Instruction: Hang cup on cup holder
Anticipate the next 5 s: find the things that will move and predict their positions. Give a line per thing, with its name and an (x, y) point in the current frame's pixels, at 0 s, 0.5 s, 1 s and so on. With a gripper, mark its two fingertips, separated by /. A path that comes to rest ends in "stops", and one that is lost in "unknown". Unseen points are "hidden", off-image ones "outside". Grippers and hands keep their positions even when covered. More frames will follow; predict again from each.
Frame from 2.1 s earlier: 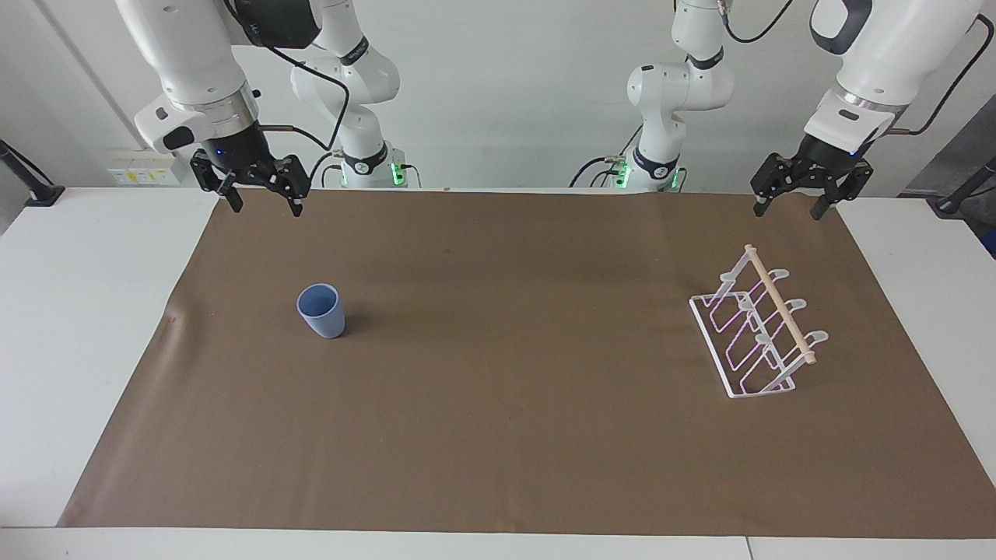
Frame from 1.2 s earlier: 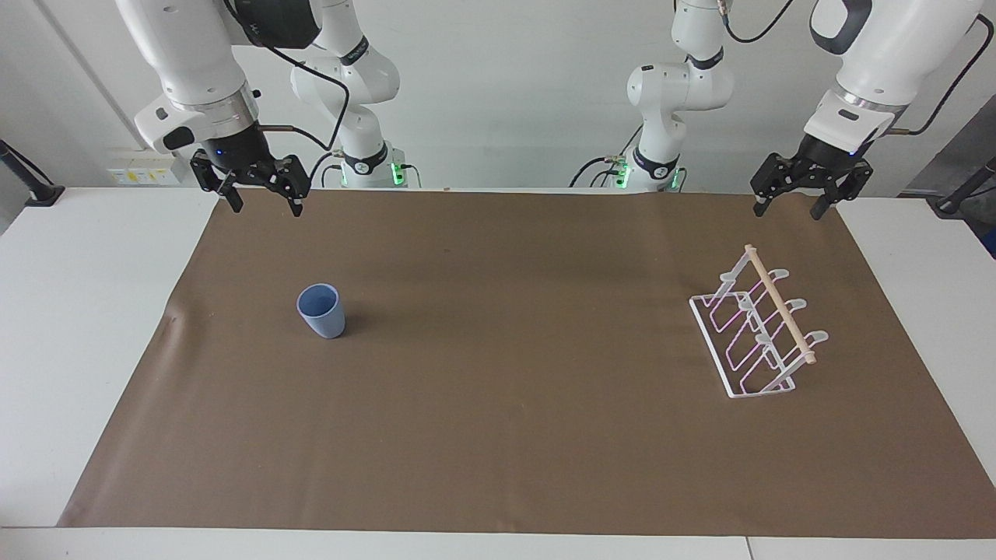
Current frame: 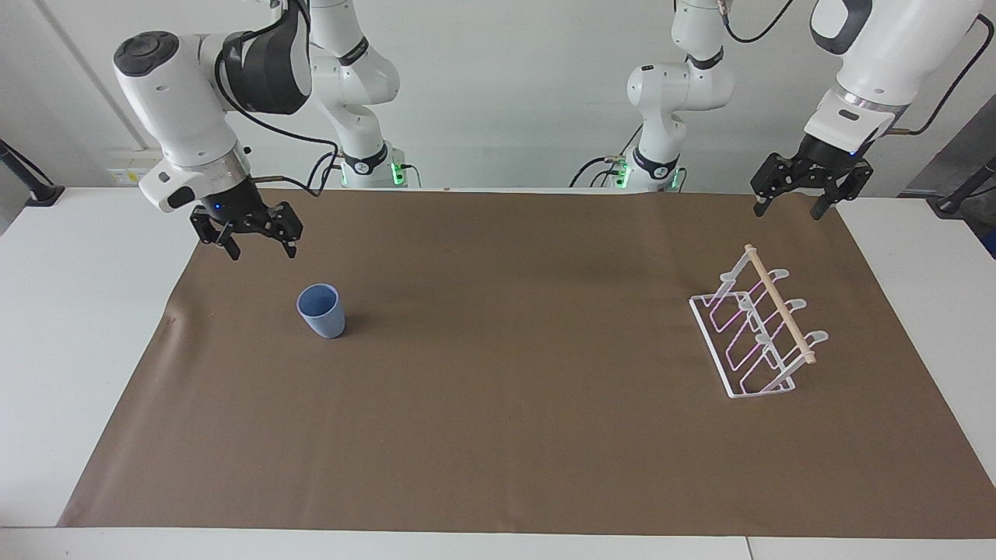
blue cup: (322, 310) (322, 310) (322, 310) (322, 310) (318, 314) (328, 312) (351, 284) (394, 246) (450, 221) (508, 221) (529, 224)
robot's left gripper: (761, 212)/(815, 215) (761, 212)/(815, 215) (761, 212)/(815, 215) (761, 212)/(815, 215) (761, 212)/(815, 215) (761, 212)/(815, 215) (761, 212)/(814, 215) (732, 229)/(767, 225) (684, 245)/(690, 229) (632, 238)/(621, 218) (592, 220)/(574, 200)
robot's right gripper: (239, 256)/(291, 254) (260, 299)/(307, 295) (267, 313)/(313, 308) (279, 314)/(308, 311) (297, 314)/(299, 313) (302, 310)/(305, 310) (325, 282)/(327, 281) (369, 248)/(371, 247) (424, 229)/(425, 227) (480, 228)/(481, 226) (503, 230)/(503, 229)

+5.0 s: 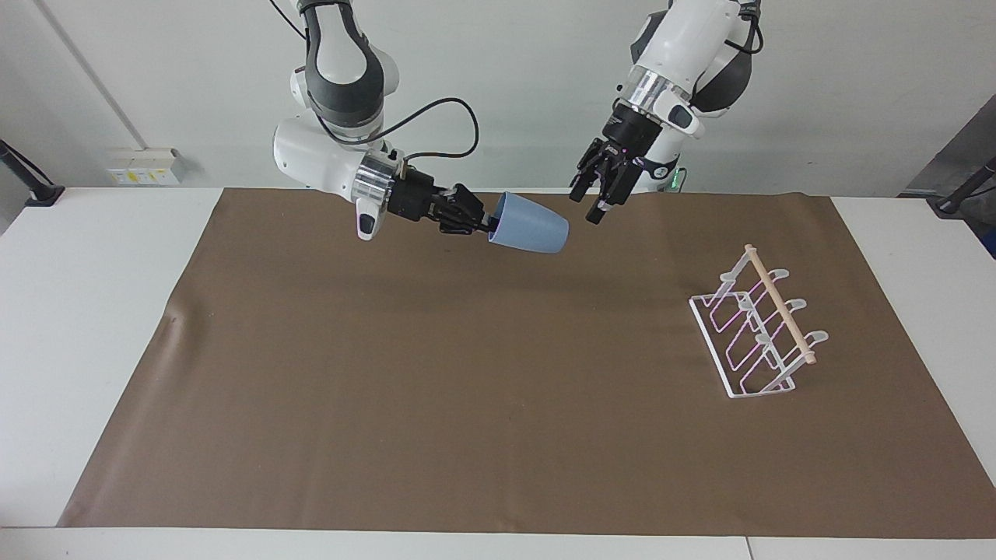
blue cup: (529, 224) (528, 226) (526, 227) (527, 227) (529, 227) (526, 227) (526, 227) (533, 228) (611, 254) (711, 278) (772, 287)
robot's left gripper: (593, 220)/(575, 201) (591, 219)/(570, 201) (580, 254)/(560, 233) (569, 246)/(548, 226) (557, 258)/(537, 238) (552, 264)/(536, 247) (547, 264)/(534, 250) (546, 264)/(538, 252) (639, 294)/(642, 281) (741, 311)/(748, 297) (817, 314)/(826, 298)
robot's right gripper: (503, 230)/(503, 229) (501, 232)/(502, 231) (501, 234)/(501, 233) (504, 232)/(505, 231) (504, 233)/(505, 232) (503, 234)/(504, 233) (502, 233)/(503, 232) (495, 239)/(504, 225) (449, 258)/(474, 237) (374, 276)/(412, 261) (300, 278)/(349, 275)

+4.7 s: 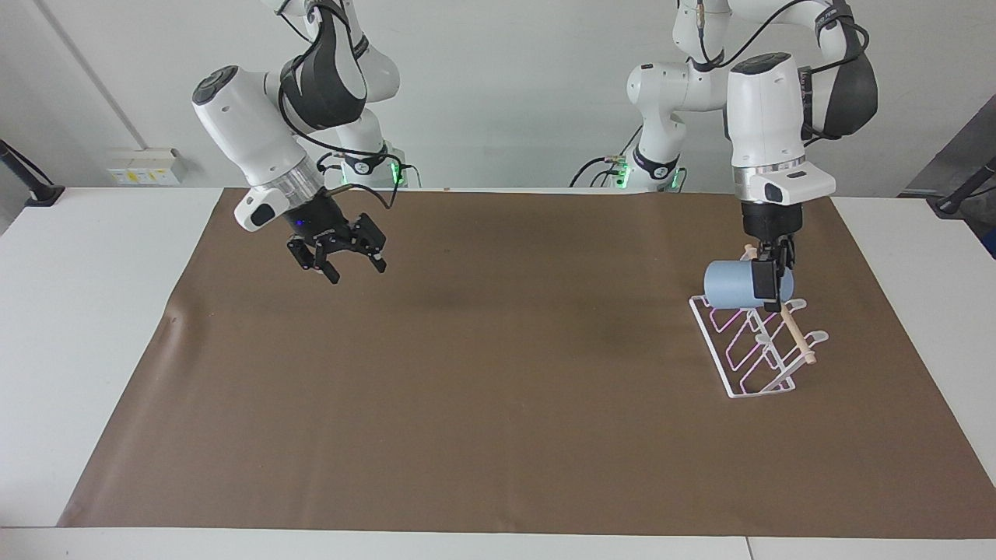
blue cup: (747, 285) (789, 288) (793, 313) (795, 334) (797, 343) (797, 343) (780, 341) (763, 345) (758, 351) stops
robot's left gripper: (779, 314)/(788, 298) (820, 315)/(832, 299) (809, 341)/(827, 325) (820, 369)/(838, 354) (820, 376)/(838, 361) (818, 376)/(838, 361) (805, 374)/(831, 357) (801, 370)/(832, 347) (756, 338)/(785, 310) (752, 277)/(800, 266) (742, 236)/(793, 229)
robot's right gripper: (336, 280)/(380, 270) (284, 266)/(335, 265) (245, 218)/(300, 219) (224, 196)/(278, 200) (236, 214)/(290, 218) stops

